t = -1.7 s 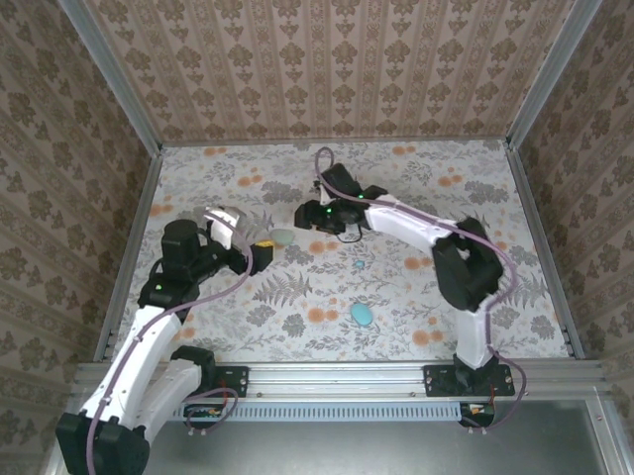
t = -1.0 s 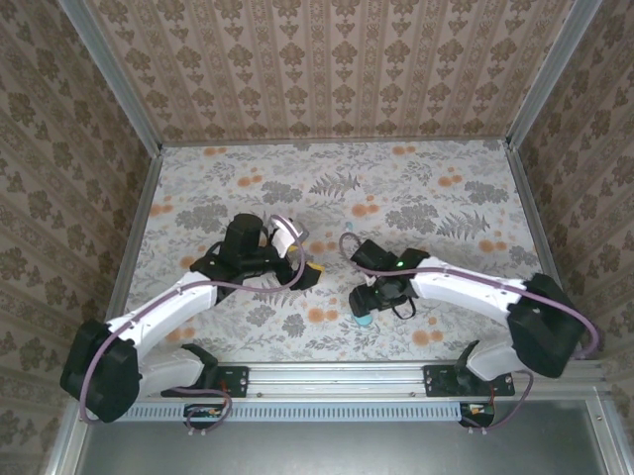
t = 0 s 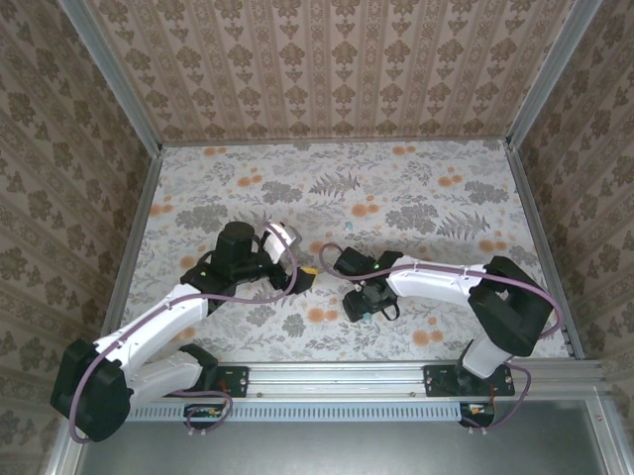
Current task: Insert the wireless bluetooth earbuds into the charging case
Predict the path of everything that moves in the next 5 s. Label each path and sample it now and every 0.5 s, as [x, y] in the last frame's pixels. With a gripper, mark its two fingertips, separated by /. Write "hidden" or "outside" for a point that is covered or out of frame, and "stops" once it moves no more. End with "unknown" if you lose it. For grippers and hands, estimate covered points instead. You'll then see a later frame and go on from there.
blue charging case: [364, 311] [356, 309] [349, 307] [345, 305] [353, 302] [353, 301] [350, 293] [345, 282] [340, 270] [334, 276] [332, 278]
robot's left gripper: [296, 244]/[316, 271] [296, 245]/[316, 272] [297, 243]/[316, 270] [297, 242]/[316, 269] [296, 242]/[316, 269] [289, 240]/[311, 267] [286, 241]/[308, 267] [278, 239]/[301, 265] [290, 239]/[300, 273] [318, 254]/[316, 287] [325, 258]/[322, 288]
robot's right gripper: [355, 312]/[376, 302] [351, 305]/[362, 301] [357, 309]/[365, 308] [332, 303]/[340, 302] [351, 295]/[370, 294] [340, 302]/[363, 293] [343, 310]/[363, 300] [351, 308]/[362, 301] [341, 281]/[349, 271] [338, 290]/[341, 276] [336, 292]/[337, 278]

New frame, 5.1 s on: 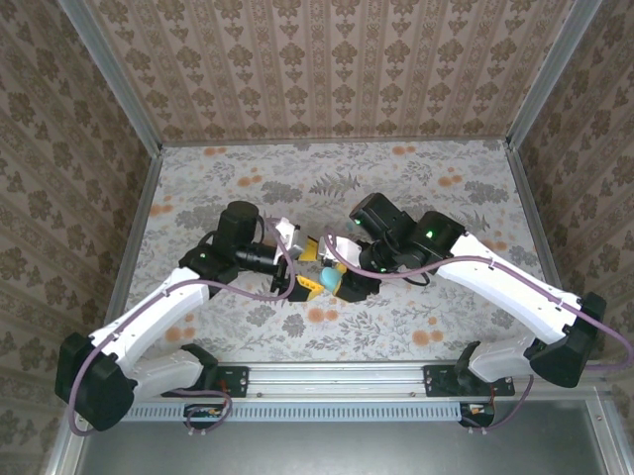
blue charging case: [332, 278] [331, 277] [330, 275] [327, 270] [318, 258] [310, 245] [306, 240] [306, 239] [305, 235] [298, 229] [296, 229]
robot's left gripper: [327, 260]/[323, 288] [330, 261]/[326, 289] [330, 266]/[326, 287] [327, 264]/[325, 276] [306, 245]/[308, 256] [304, 242]/[306, 252] [301, 239]/[304, 249] [301, 243]/[304, 252] [301, 239]/[304, 248] [293, 235]/[298, 243] [291, 234]/[295, 242]
robot's right gripper: [335, 292]/[337, 278] [333, 290]/[334, 275] [333, 289]/[334, 274] [335, 288]/[342, 258] [327, 257]/[345, 228] [312, 256]/[330, 230] [312, 248]/[329, 224] [319, 227]/[338, 209] [322, 226]/[342, 209] [332, 212]/[354, 206] [348, 218]/[360, 219]

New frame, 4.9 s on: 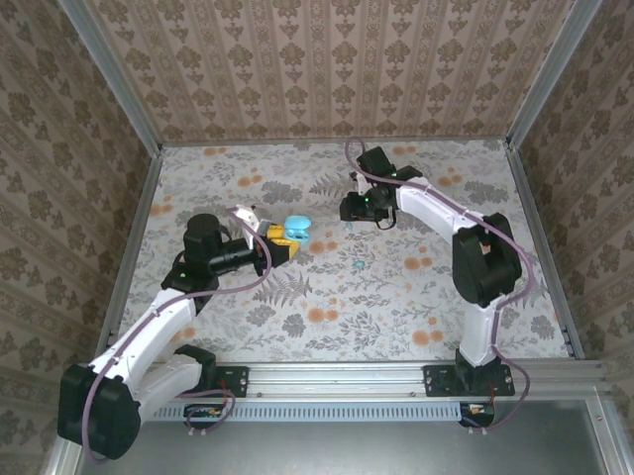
robot's right gripper: [345, 216]/[358, 217] [345, 223]/[359, 224] [347, 224]/[358, 225] [348, 227]/[352, 227] [349, 214]/[353, 214] [331, 226]/[334, 225] [312, 228]/[315, 226] [303, 229]/[306, 227] [300, 232]/[303, 230] stops

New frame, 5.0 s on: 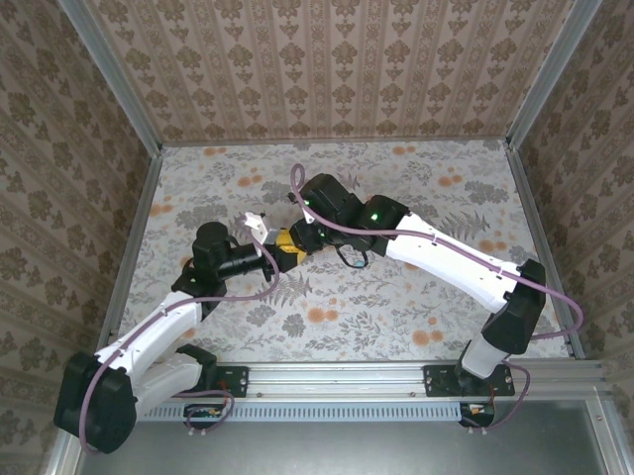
blue earbud: [360, 264] [360, 264] [360, 264] [360, 264] [360, 264] hidden hidden hidden [354, 249] [354, 249] hidden
robot's right gripper: [296, 236]/[303, 232] [294, 237]/[305, 232] [310, 219]/[324, 214] [366, 227]/[379, 228] [355, 253]/[365, 251] [355, 271]/[357, 271] [356, 271]/[358, 271] [362, 256]/[363, 256] [362, 244]/[364, 244] [349, 242]/[361, 238] [350, 249]/[362, 242]

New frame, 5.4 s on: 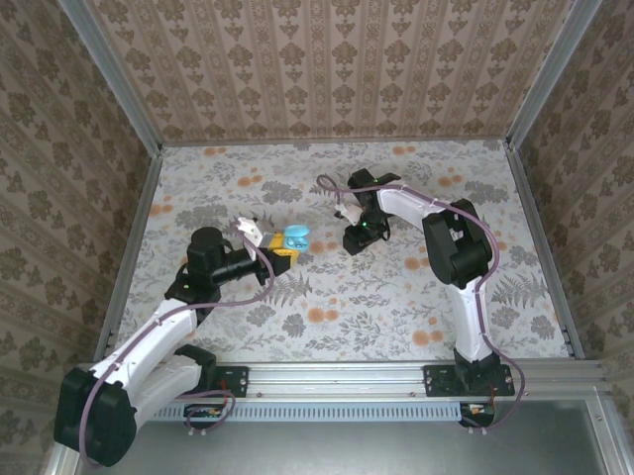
robot's right gripper: [351, 253]/[360, 247] [354, 251]/[358, 248] [359, 249]/[363, 248] [348, 230]/[353, 228] [319, 229]/[325, 226] [310, 234]/[315, 230] [305, 234]/[311, 231] [303, 235]/[310, 231] stops

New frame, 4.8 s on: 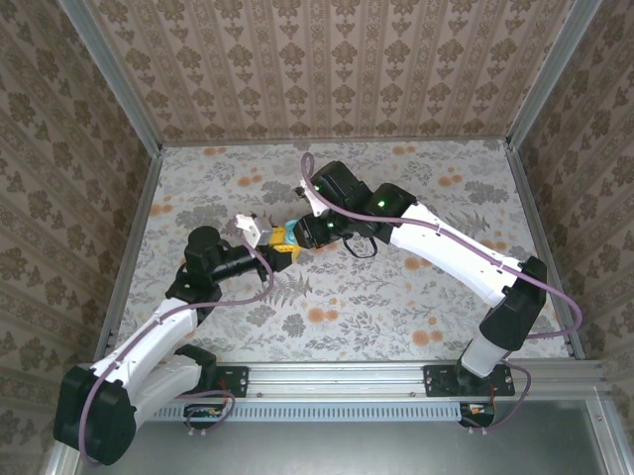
blue charging case: [296, 232] [296, 232] [298, 232] [301, 232] [303, 233] [303, 233] [305, 231] [310, 231] [316, 231] [326, 254] [327, 271]
robot's left gripper: [292, 235]/[298, 246] [292, 235]/[298, 245] [292, 234]/[298, 245] [296, 235]/[301, 246] [297, 233]/[302, 244] [298, 231]/[304, 242] [297, 226]/[302, 237] [296, 223]/[302, 234] [276, 221]/[296, 247] [253, 239]/[281, 262] [233, 246]/[265, 260]
robot's right gripper: [299, 236]/[308, 232] [299, 235]/[308, 232] [303, 231]/[313, 228] [325, 200]/[336, 199] [304, 209]/[316, 209] [317, 221]/[330, 223] [306, 217]/[316, 226] [295, 220]/[298, 225] [305, 223]/[309, 227] [320, 254]/[326, 257] [322, 267]/[335, 273]

